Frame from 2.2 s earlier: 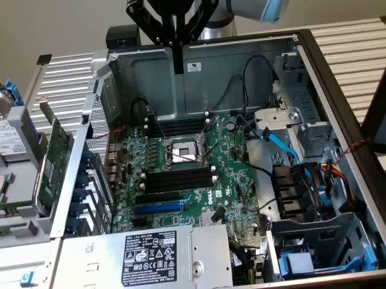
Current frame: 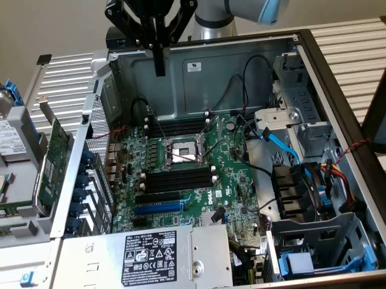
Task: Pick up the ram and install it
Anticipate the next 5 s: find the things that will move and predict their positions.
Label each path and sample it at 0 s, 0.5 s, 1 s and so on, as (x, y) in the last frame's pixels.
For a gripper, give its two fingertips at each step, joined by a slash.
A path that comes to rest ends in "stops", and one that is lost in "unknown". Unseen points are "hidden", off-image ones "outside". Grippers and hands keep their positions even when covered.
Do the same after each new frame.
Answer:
black robot gripper: (159, 76)/(163, 75) (145, 77)/(149, 77) (131, 79)/(135, 78) (118, 80)/(122, 79) (105, 81)/(109, 81) (90, 83)/(95, 82) (76, 84)/(80, 84) (62, 86)/(66, 85) (48, 88)/(52, 87) (35, 90)/(39, 90) (22, 94)/(26, 93)

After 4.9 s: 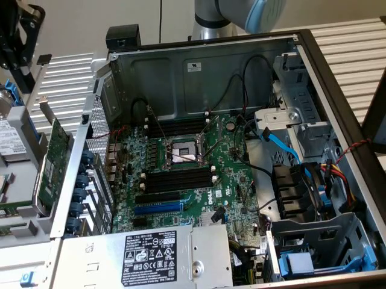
black robot gripper: (25, 93)/(29, 92) (9, 97)/(13, 96) outside outside outside outside outside outside outside outside outside

